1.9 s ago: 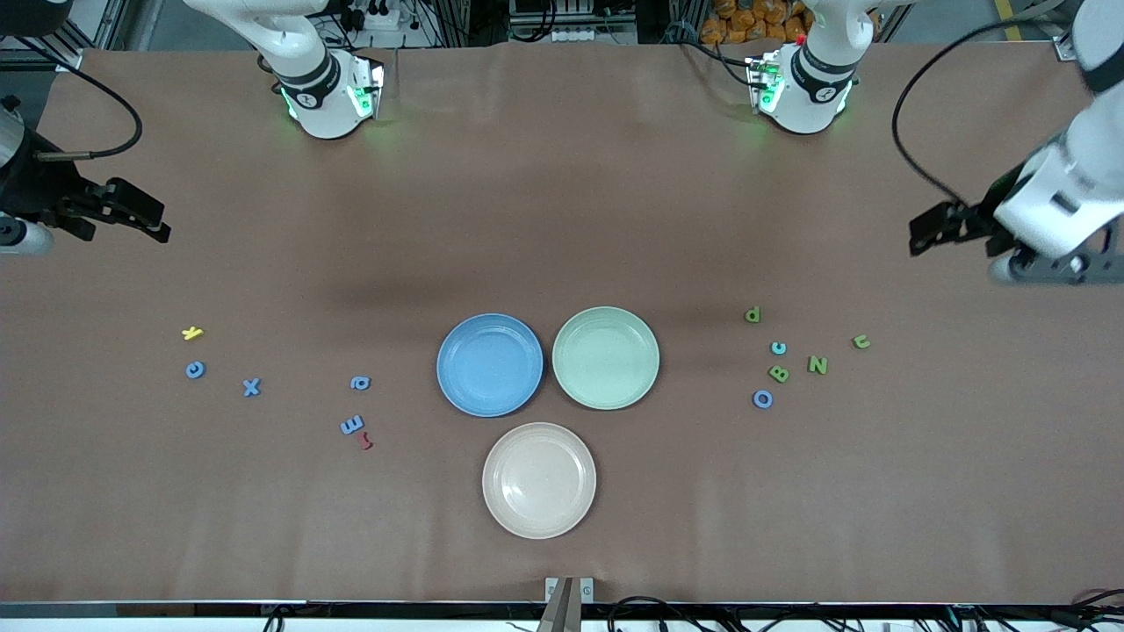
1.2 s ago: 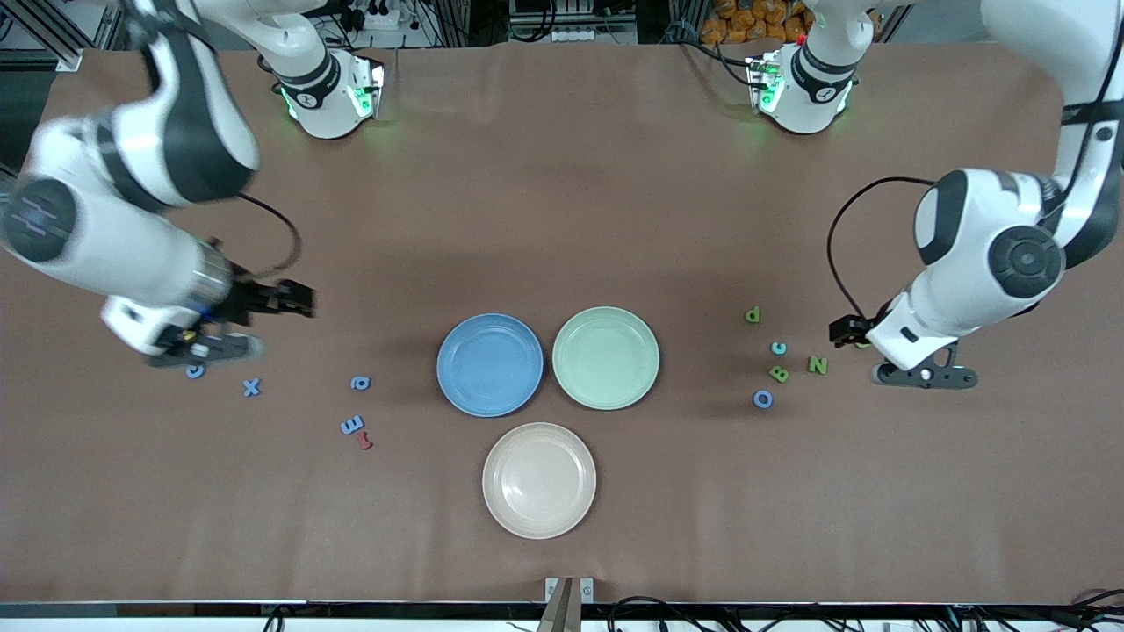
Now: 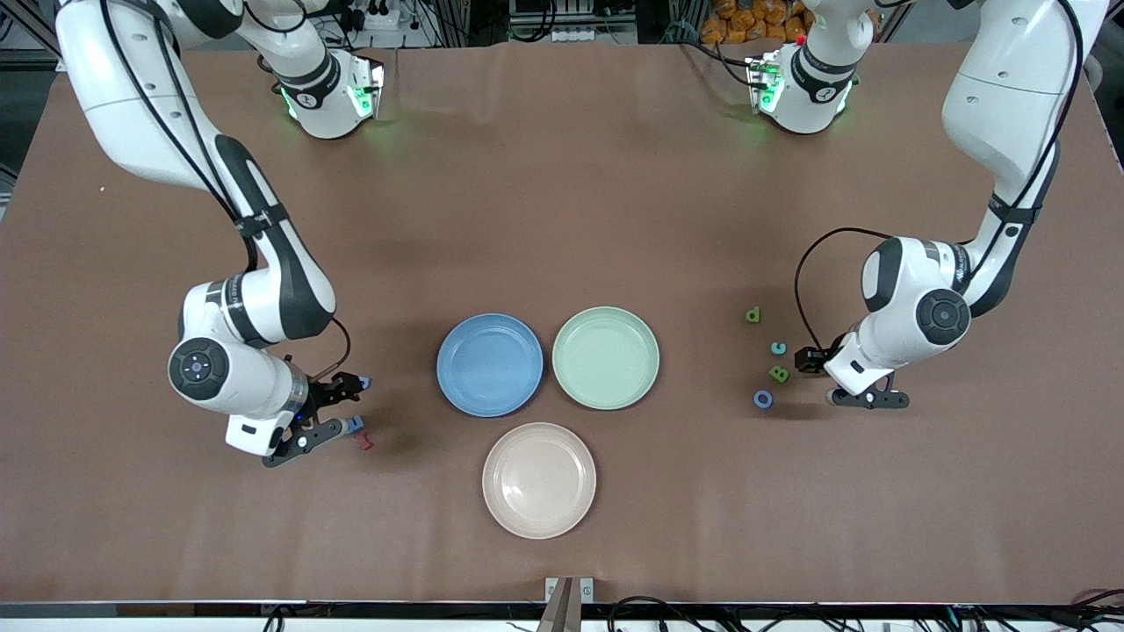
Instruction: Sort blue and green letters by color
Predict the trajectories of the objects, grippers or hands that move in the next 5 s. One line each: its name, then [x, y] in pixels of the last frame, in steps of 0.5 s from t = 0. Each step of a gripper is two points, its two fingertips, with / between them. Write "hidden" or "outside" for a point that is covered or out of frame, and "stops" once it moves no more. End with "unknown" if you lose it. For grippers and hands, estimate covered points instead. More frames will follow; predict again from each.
blue letter E: [351, 425] [351, 425] [351, 425] [351, 425] [351, 425] hidden hidden [499, 360] stops
robot's left gripper: [802, 369]/[839, 371] [803, 368]/[834, 371] [810, 370]/[826, 371] [782, 355]/[799, 358] [683, 334]/[700, 336] [614, 323]/[630, 324] [617, 331]/[635, 331] [614, 338]/[662, 338] [714, 358]/[763, 371] [747, 358]/[788, 381] [766, 363]/[800, 384]
robot's right gripper: [310, 420]/[355, 397] [325, 437]/[368, 415] [330, 434]/[372, 413] [343, 432]/[364, 422] [351, 429]/[369, 421] [432, 386]/[452, 382] [474, 354]/[500, 353] [432, 364]/[478, 366] [354, 387]/[401, 382] [349, 387]/[394, 381] [339, 385]/[383, 382]

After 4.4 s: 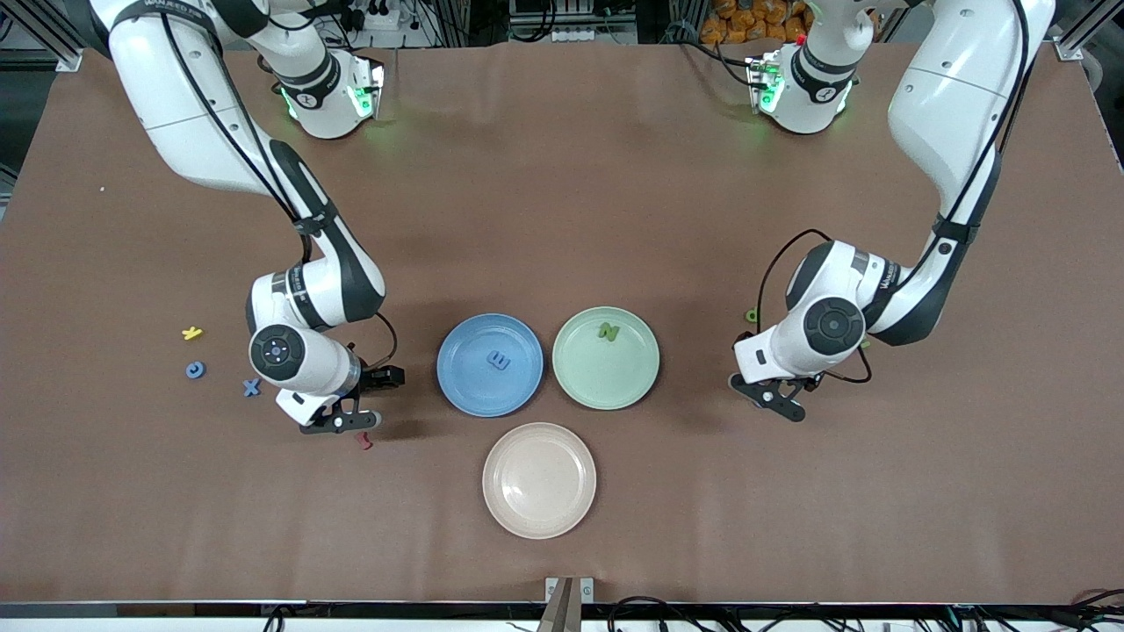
robot's left gripper: [746, 357]/[788, 380] [767, 363]/[801, 384] [764, 363]/[794, 382] [767, 368]/[785, 379] [763, 374]/[779, 383] [705, 357]/[721, 365] [626, 329]/[643, 334] [607, 335]/[646, 345] [718, 358]/[769, 371] [815, 354]/[858, 362] [835, 350]/[871, 358]
robot's right gripper: [349, 388]/[395, 382] [340, 385]/[384, 381] [343, 385]/[381, 381] [354, 385]/[371, 383] [366, 384]/[383, 382] [441, 364]/[458, 366] [446, 355]/[481, 361] [387, 374]/[431, 371] [297, 397]/[344, 385] [238, 396]/[283, 378] [206, 403]/[253, 385]

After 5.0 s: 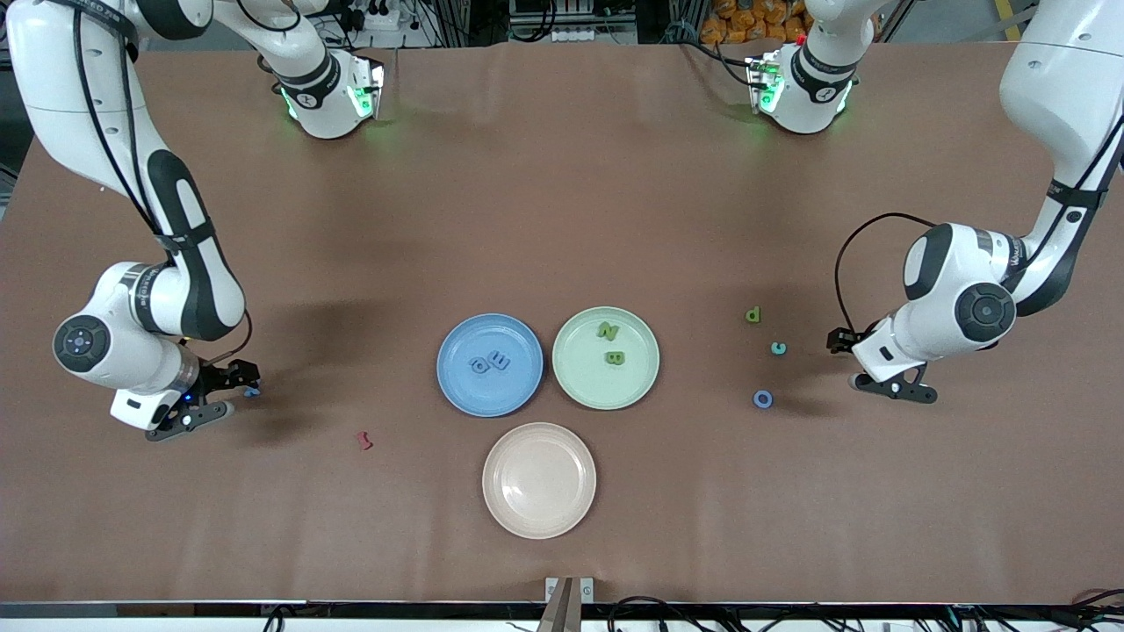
blue letter X: [251, 386] [251, 386] [251, 386] [251, 386] [251, 386] [265, 389] [315, 388] [403, 363] [473, 344] [482, 346] [485, 346]
robot's left gripper: [835, 350]/[872, 358] [839, 346]/[871, 345] [847, 342]/[874, 339] [847, 341]/[873, 338] [850, 341]/[874, 339] [850, 341]/[870, 339] [854, 341]/[867, 340] [830, 348]/[843, 347] [738, 339]/[752, 337] [636, 316]/[650, 315] [597, 326]/[628, 322]
robot's right gripper: [206, 403]/[252, 385] [218, 389]/[264, 381] [221, 390]/[267, 383] [223, 390]/[268, 382] [238, 389]/[263, 385] [246, 390]/[261, 387] [304, 394]/[319, 392] [415, 366]/[430, 370] [445, 329]/[475, 340] [394, 342]/[437, 354] [267, 354]/[313, 354]

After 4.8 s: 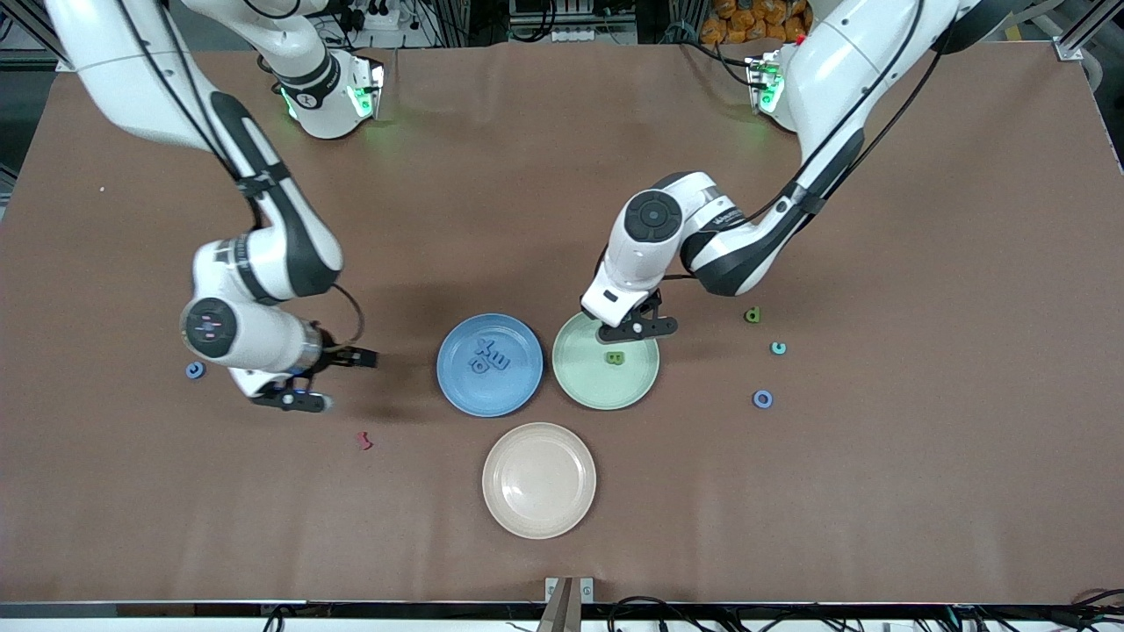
round blue letter G: [195, 369] [195, 369] [195, 369] [195, 369] [195, 369] [195, 369] [195, 369] [195, 369] [198, 374] [203, 381] [258, 392]
robot's left gripper: [603, 320]/[621, 318] [608, 339]/[654, 331] [679, 335]/[729, 328] [760, 319]/[809, 317] [746, 301]/[788, 300] [749, 305]/[779, 306] [744, 308]/[771, 308] [745, 309]/[770, 309] [744, 310]/[766, 311] [744, 312]/[763, 312] [751, 312]/[755, 313]
robot's right gripper: [324, 355]/[369, 361] [210, 353]/[257, 346] [189, 353]/[235, 341] [165, 374]/[212, 360] [171, 373]/[215, 360] [170, 380]/[213, 366] [174, 382]/[217, 367] [176, 380]/[218, 364] [179, 379]/[203, 368] [187, 382]/[203, 375] [251, 398]/[267, 393]

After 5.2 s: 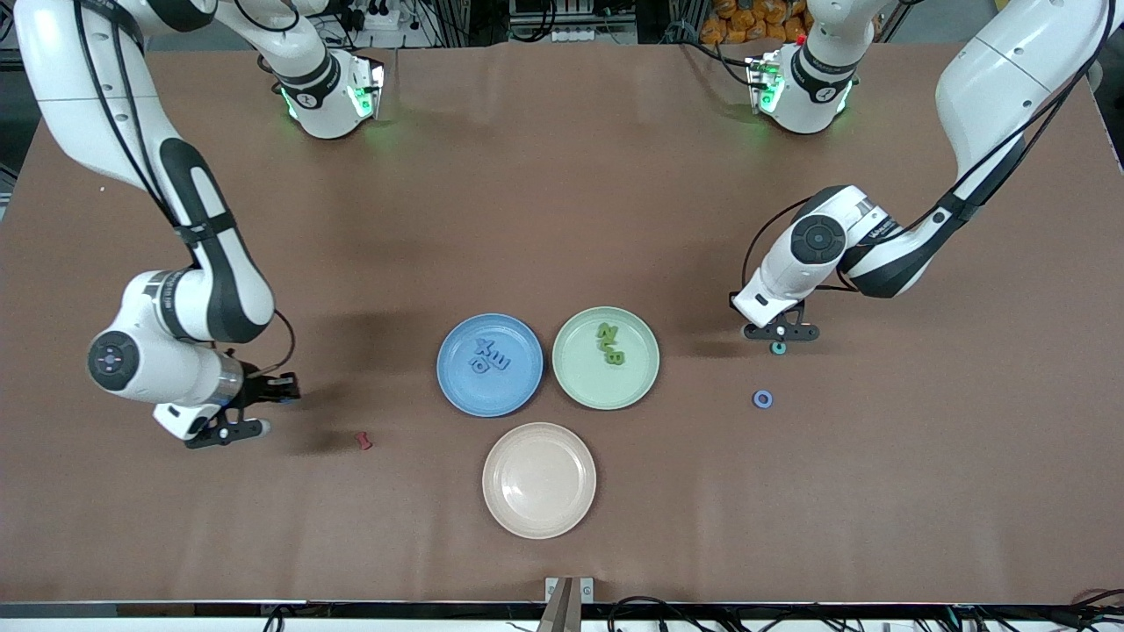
round blue letter G: [284, 397] hidden [471, 377] [472, 383] [473, 389] stops
robot's left gripper: [751, 315]/[756, 315] [705, 329]/[710, 330] [631, 329]/[636, 330] [598, 341]/[630, 345] [616, 355]/[669, 361] [699, 357]/[760, 360] [809, 327]/[878, 321] [909, 285]/[978, 278] [952, 245]/[1019, 233] [963, 243]/[1030, 231] [962, 243]/[1031, 230]
robot's right gripper: [280, 397]/[297, 394] [389, 379]/[406, 381] [455, 358]/[474, 365] [428, 362]/[470, 379] [364, 373]/[408, 380] [265, 355]/[312, 359] [223, 311]/[277, 313] [178, 274]/[240, 274] [110, 233]/[181, 229] [101, 217]/[174, 213] [100, 215]/[174, 210]

